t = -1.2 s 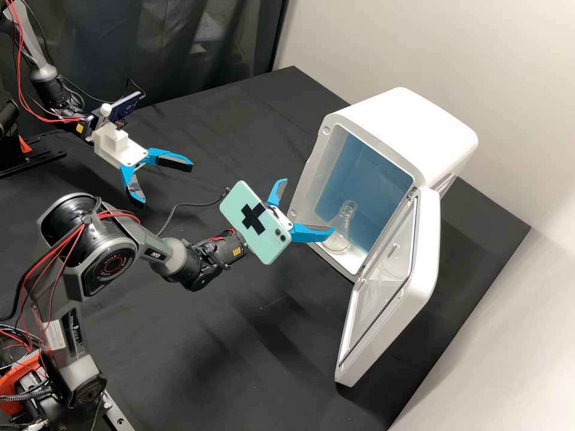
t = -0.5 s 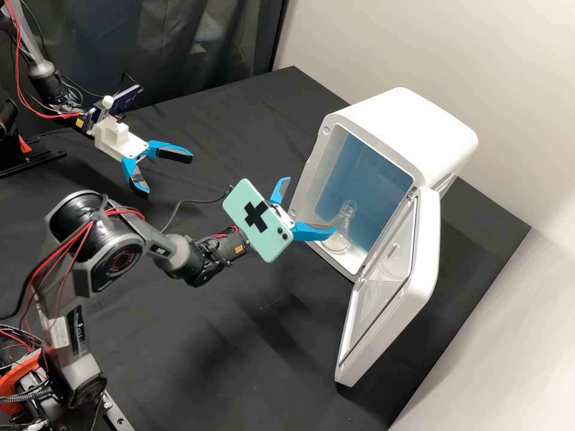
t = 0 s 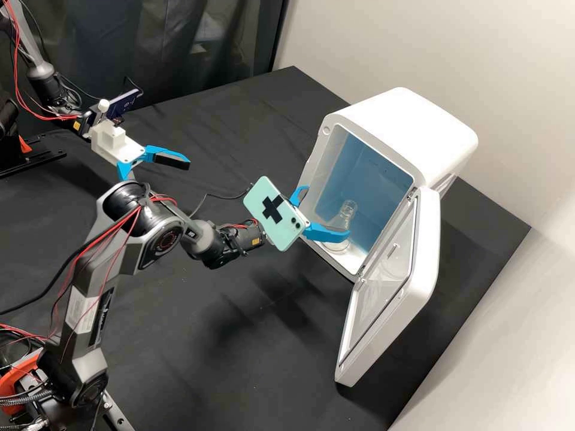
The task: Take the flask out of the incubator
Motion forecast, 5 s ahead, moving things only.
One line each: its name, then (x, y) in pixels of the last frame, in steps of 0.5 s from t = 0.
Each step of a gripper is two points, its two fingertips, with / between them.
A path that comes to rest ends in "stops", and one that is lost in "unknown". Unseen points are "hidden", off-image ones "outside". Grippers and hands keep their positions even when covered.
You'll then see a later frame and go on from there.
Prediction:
clear glass flask: (341, 228) (341, 228) (341, 228) (341, 228) (341, 229) (342, 230) (343, 231) (346, 234) (347, 235) (343, 236) (333, 238)
right gripper: (308, 187)/(350, 233) (324, 197)/(363, 239) (334, 199)/(372, 236) (328, 197)/(365, 228) (332, 202)/(368, 234) (337, 207)/(372, 240) (341, 212)/(376, 246) (346, 220)/(375, 247) (348, 223)/(374, 247) (346, 222)/(371, 245) (336, 220)/(361, 245)

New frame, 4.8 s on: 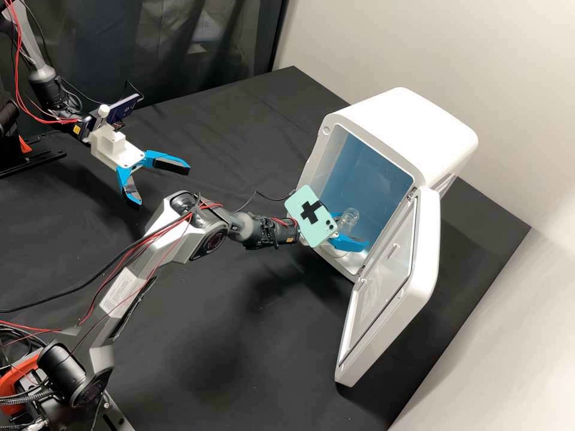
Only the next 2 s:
clear glass flask: (341, 236) (324, 241) (298, 258) (278, 264) (267, 267)
right gripper: (344, 221)/(369, 244) (328, 220)/(352, 247) (302, 234)/(326, 262) (282, 239)/(307, 266) (270, 241)/(296, 267)

